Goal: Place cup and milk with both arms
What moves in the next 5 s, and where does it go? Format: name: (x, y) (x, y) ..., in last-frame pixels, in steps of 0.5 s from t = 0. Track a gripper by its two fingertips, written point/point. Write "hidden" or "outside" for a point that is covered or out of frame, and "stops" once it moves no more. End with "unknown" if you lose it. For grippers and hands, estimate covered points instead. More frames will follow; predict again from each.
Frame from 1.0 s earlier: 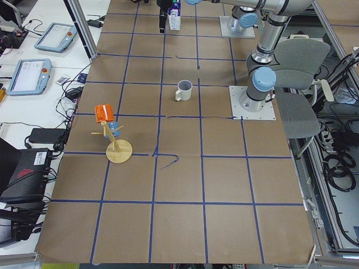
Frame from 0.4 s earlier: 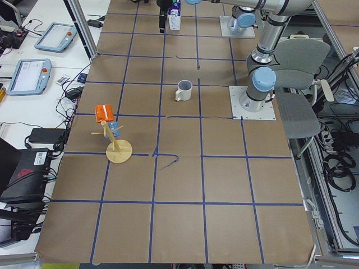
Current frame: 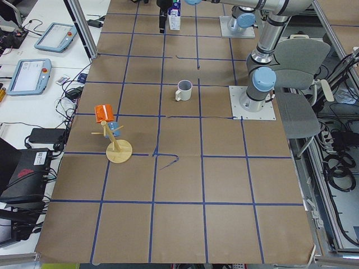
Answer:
white mug: (184, 90) (184, 90) (184, 90) (184, 90) (183, 90) (182, 90) (178, 87) (166, 71) (154, 56) (153, 54) (153, 53)
blue and white milk carton: (174, 16) (174, 16) (174, 16) (174, 16) (174, 16) (174, 16) (174, 15) (174, 13) (174, 11) (170, 12) (164, 12)
left gripper: outside outside outside outside outside outside (174, 4)/(174, 2) (174, 3)/(174, 1) (174, 3)/(174, 1) (170, 3)/(170, 1) (164, 4)/(164, 1)
right gripper: (162, 32)/(163, 29) (163, 35)/(164, 31) (170, 54)/(171, 50) (176, 72)/(178, 69) (180, 82)/(181, 80) (180, 84)/(181, 82) (178, 83)/(178, 80) (166, 67)/(166, 65) (154, 51)/(155, 49) (151, 48)/(152, 46) (149, 47)/(150, 44)

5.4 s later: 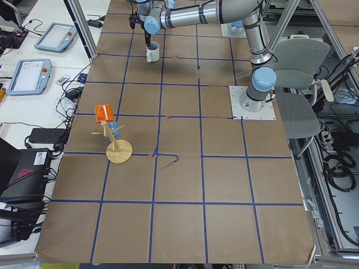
blue and white milk carton: (160, 12) (153, 19) (146, 26) (146, 30) (149, 33) (151, 36) stops
left gripper: (160, 4)/(160, 2) (152, 11)/(152, 8) (144, 18)/(144, 15) (144, 23)/(144, 20) (147, 26)/(147, 23) (150, 29)/(150, 26) outside outside outside outside outside
right gripper: (148, 47)/(149, 43) (162, 41)/(163, 37) (177, 35)/(177, 31) (178, 35)/(178, 31) (174, 39)/(174, 34) (169, 42)/(169, 38) stops

